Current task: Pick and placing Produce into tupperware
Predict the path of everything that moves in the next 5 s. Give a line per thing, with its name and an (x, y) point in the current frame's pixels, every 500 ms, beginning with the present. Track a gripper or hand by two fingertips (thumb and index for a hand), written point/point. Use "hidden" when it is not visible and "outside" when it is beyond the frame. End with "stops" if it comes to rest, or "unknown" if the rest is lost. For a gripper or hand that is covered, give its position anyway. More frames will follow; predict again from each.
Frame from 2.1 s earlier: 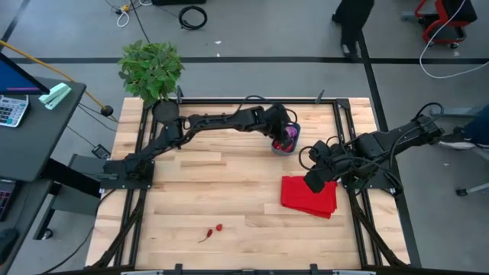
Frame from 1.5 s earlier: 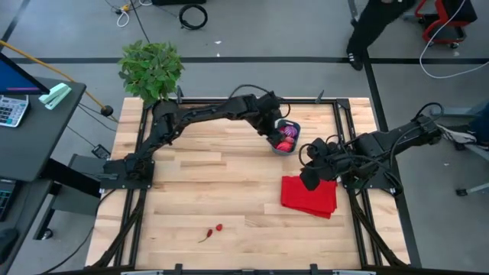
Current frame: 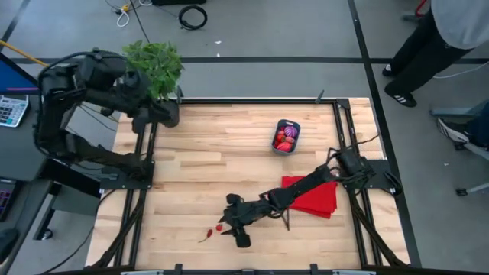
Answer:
small red strawberry: (219, 227) (219, 227) (219, 227) (219, 227) (221, 222) (234, 201) (255, 171) (276, 141) hidden hidden hidden
hand on the right: outside outside outside outside outside outside outside (463, 20)/(459, 24) (461, 18)/(457, 22) (458, 16)/(454, 20) (455, 15)/(452, 18)
robot's left gripper: (171, 113)/(172, 118) (167, 112)/(168, 117) (167, 112)/(168, 117) (167, 112)/(168, 117) (167, 112)/(168, 117) (167, 112)/(168, 117) (167, 109)/(169, 115) (167, 109)/(169, 114) (167, 108)/(169, 113) (177, 149)/(179, 154) (192, 206)/(194, 210)
robot's right gripper: (221, 234)/(219, 222) (219, 234)/(217, 223) (220, 232)/(218, 221) (220, 229)/(219, 222) (220, 228)/(219, 223) (236, 201)/(237, 196) (280, 135)/(284, 132) (286, 139)/(290, 136) (282, 146)/(288, 140) (268, 162)/(272, 157) (268, 166)/(272, 160)

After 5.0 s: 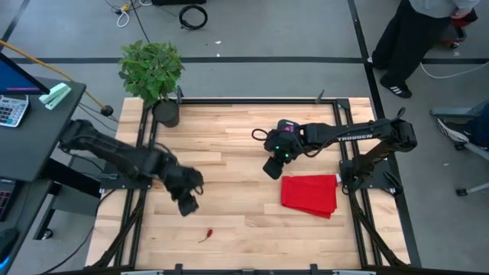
red chili pepper with stem: (208, 235) (208, 235) (208, 235) (208, 235) (208, 235) hidden hidden (252, 163) (272, 141) (278, 143) (278, 143)
robot's left gripper: (192, 206)/(194, 210) (188, 225)/(191, 229) (198, 234)/(201, 237) (202, 235)/(205, 238) (204, 242)/(208, 246) (207, 237)/(210, 239) (216, 233)/(216, 233) (247, 184)/(247, 184) (277, 136)/(277, 136) (290, 142)/(290, 143) (284, 142)/(287, 143)
robot's right gripper: (268, 166)/(272, 160) (267, 161)/(273, 156) (267, 159)/(272, 154) (267, 159)/(272, 154) (267, 159)/(272, 154) (267, 159)/(272, 154) (270, 166)/(276, 160) (299, 197)/(304, 190) (318, 181)/(325, 175) (318, 165)/(325, 160) (317, 166)/(324, 161)

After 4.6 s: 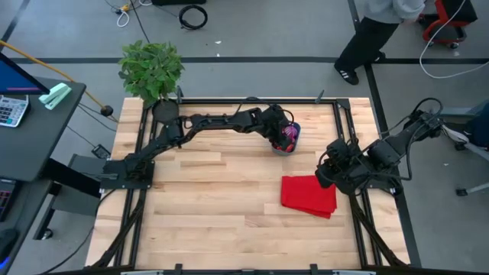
robot's left gripper: (289, 143)/(290, 144) (282, 142)/(285, 143) (270, 123)/(271, 125) (218, 124)/(218, 128) (161, 112)/(164, 116) (147, 112)/(149, 115) (178, 141)/(178, 144) (172, 124)/(173, 127) (181, 135)/(182, 137) (187, 143)/(188, 146) (187, 145)/(189, 147)
robot's right gripper: (318, 166)/(325, 160) (317, 170)/(324, 165) (306, 155)/(312, 148) (297, 131)/(300, 124) (318, 133)/(317, 126) (306, 145)/(306, 140) (306, 146)/(305, 141) (306, 146)/(305, 141) (299, 150)/(299, 144) stops

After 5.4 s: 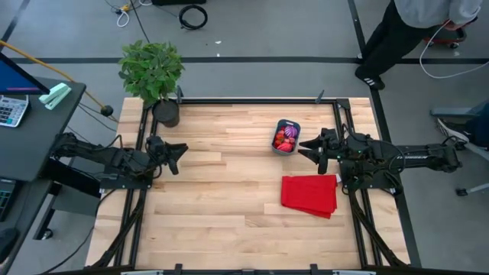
robot's right gripper: (298, 150)/(299, 144) (298, 152)/(299, 146) (298, 151)/(298, 144) (296, 154)/(296, 146) (295, 155)/(295, 147) (300, 153)/(300, 145) (300, 161)/(300, 154) (306, 167)/(304, 159) stops

